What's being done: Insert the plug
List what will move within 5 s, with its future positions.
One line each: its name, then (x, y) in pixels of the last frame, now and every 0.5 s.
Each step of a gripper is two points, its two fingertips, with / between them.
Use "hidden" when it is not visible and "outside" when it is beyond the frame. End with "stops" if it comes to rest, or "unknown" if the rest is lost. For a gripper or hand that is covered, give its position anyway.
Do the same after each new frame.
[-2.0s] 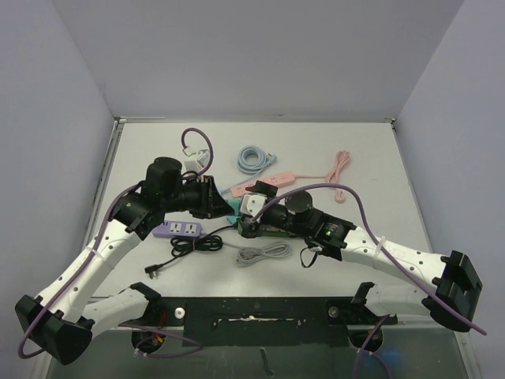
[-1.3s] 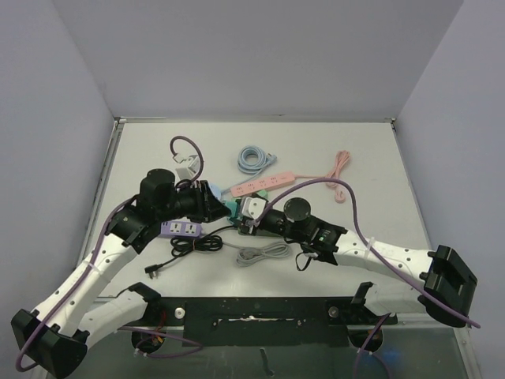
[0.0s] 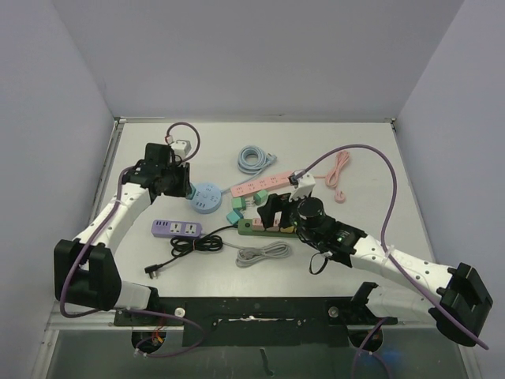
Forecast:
teal plug adapter: (189, 191) (191, 191) (194, 189) (196, 188) (198, 187) (199, 182) stops
left gripper: (187, 197)/(189, 188) (188, 195)/(192, 187) (191, 193)/(197, 186) (193, 192)/(199, 185) (194, 190)/(201, 183) (195, 185)/(201, 178) (191, 182)/(196, 172) (186, 186)/(189, 173) (176, 216)/(181, 201) (182, 220)/(189, 206) (188, 222)/(197, 208)
right gripper: (262, 220)/(270, 197) (265, 223)/(273, 200) (266, 223)/(274, 200) (267, 223)/(275, 201) (268, 223)/(277, 200) (268, 222)/(278, 201) (258, 217)/(271, 206) (245, 215)/(262, 213) (226, 225)/(241, 220) (226, 219)/(237, 215) (226, 213)/(235, 210)

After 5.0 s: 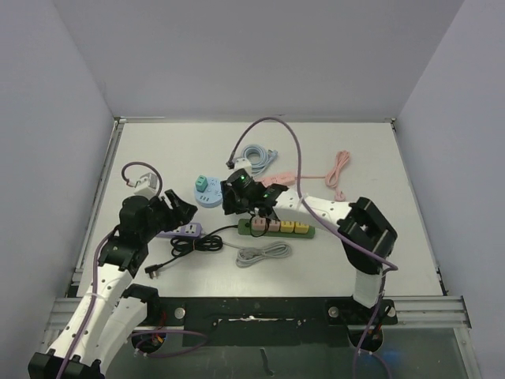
teal plug adapter: hidden (229, 201) (227, 198) (225, 196) (227, 194) (236, 193) (235, 199) (236, 205) (237, 206) (236, 205) (220, 195)
left gripper: (188, 222)/(197, 208) (209, 222)/(221, 207) (219, 217)/(229, 203) (221, 212)/(229, 201) (224, 206)/(231, 198) (232, 202)/(238, 195) (233, 206)/(239, 200) (233, 208)/(239, 200) (236, 209)/(238, 203) (235, 209)/(238, 204) (214, 199)/(218, 193)
right gripper: (226, 213)/(235, 210) (224, 198)/(233, 205) (221, 195)/(232, 204) (226, 192)/(241, 203) (235, 197)/(253, 211) (238, 212)/(256, 228) (232, 209)/(246, 219) (233, 215)/(245, 204) (236, 217)/(245, 204) (237, 219)/(247, 209) (245, 219)/(260, 237)

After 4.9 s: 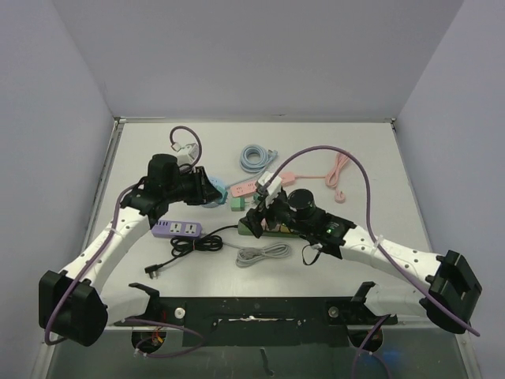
teal plug adapter: (220, 195) hidden hidden hidden hidden hidden (216, 182) (216, 182) hidden (218, 184) (218, 184)
left gripper: (218, 200)/(222, 193) (205, 198)/(210, 190) (207, 194)/(214, 187) (210, 195)/(216, 188) (212, 192)/(219, 185) (214, 187)/(221, 180) (214, 184)/(222, 178) (207, 188)/(220, 186) (199, 200)/(215, 198) (200, 215)/(210, 204) (200, 217)/(209, 205)
right gripper: (241, 220)/(257, 237) (254, 217)/(267, 237) (257, 214)/(270, 235) (258, 215)/(270, 236) (260, 217)/(272, 238) (262, 216)/(274, 238) (263, 216)/(275, 238) (266, 212)/(275, 233) (263, 204)/(273, 219) (254, 195)/(270, 199) (250, 196)/(266, 200)

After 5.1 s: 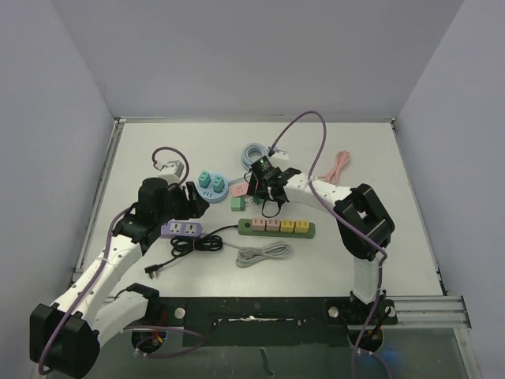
green plug adapter: (260, 197) (260, 199) (260, 201) (256, 191) (244, 199) hidden (243, 198) (242, 202) (243, 205) (245, 205) hidden
left gripper: (200, 217)/(209, 205) (200, 217)/(209, 205) (200, 217)/(209, 205) (207, 217)/(221, 205) (229, 218)/(244, 207) (231, 214)/(243, 203) (242, 209)/(238, 197) (245, 209)/(237, 197) (244, 211)/(237, 198) (233, 211)/(227, 194) (199, 220)/(204, 200)
right gripper: (249, 196)/(266, 200) (250, 199)/(265, 203) (253, 199)/(266, 202) (249, 188)/(261, 193) (238, 191)/(250, 199) (233, 192)/(252, 200) (239, 187)/(262, 198) (240, 193)/(259, 204) (240, 198)/(254, 207) (242, 197)/(254, 203) (250, 187)/(262, 189)

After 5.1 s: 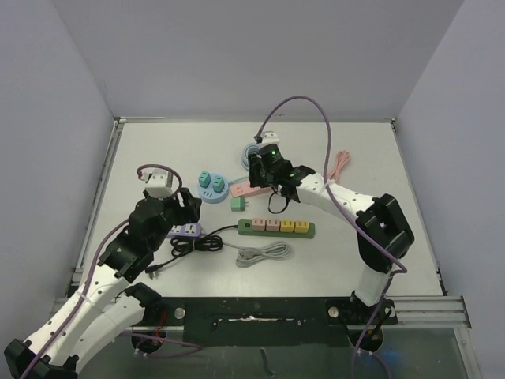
right gripper: (251, 186)/(263, 187) (238, 189)/(250, 188) (234, 190)/(246, 188) (234, 190)/(246, 188) (234, 191)/(246, 189) (233, 191)/(245, 189) (232, 193)/(245, 192) (232, 197)/(245, 195) (231, 201)/(246, 198) (233, 202)/(251, 198) (234, 190)/(251, 187)

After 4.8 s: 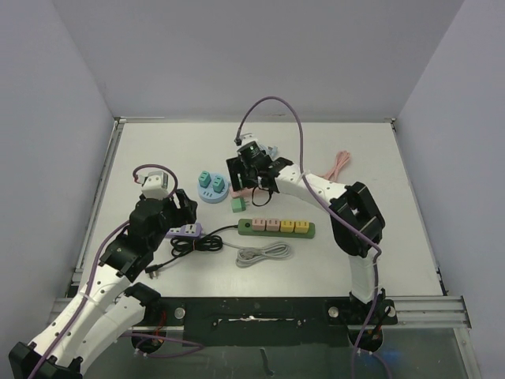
left gripper: (193, 222)/(197, 202) (193, 222)/(197, 202) (193, 222)/(196, 202) (193, 222)/(196, 202) (193, 222)/(196, 202) (193, 222)/(196, 202) (194, 222)/(198, 203) (195, 222)/(199, 203) (196, 222)/(200, 204) (203, 220)/(206, 201) (231, 209)/(220, 192)
right gripper: (235, 190)/(252, 187) (234, 190)/(248, 188) (232, 190)/(245, 188) (232, 192)/(245, 190) (231, 194)/(246, 192) (231, 197)/(247, 194) (229, 192)/(250, 189) (229, 211)/(249, 205) (232, 219)/(245, 212) (234, 212)/(243, 207) (235, 200)/(244, 192)

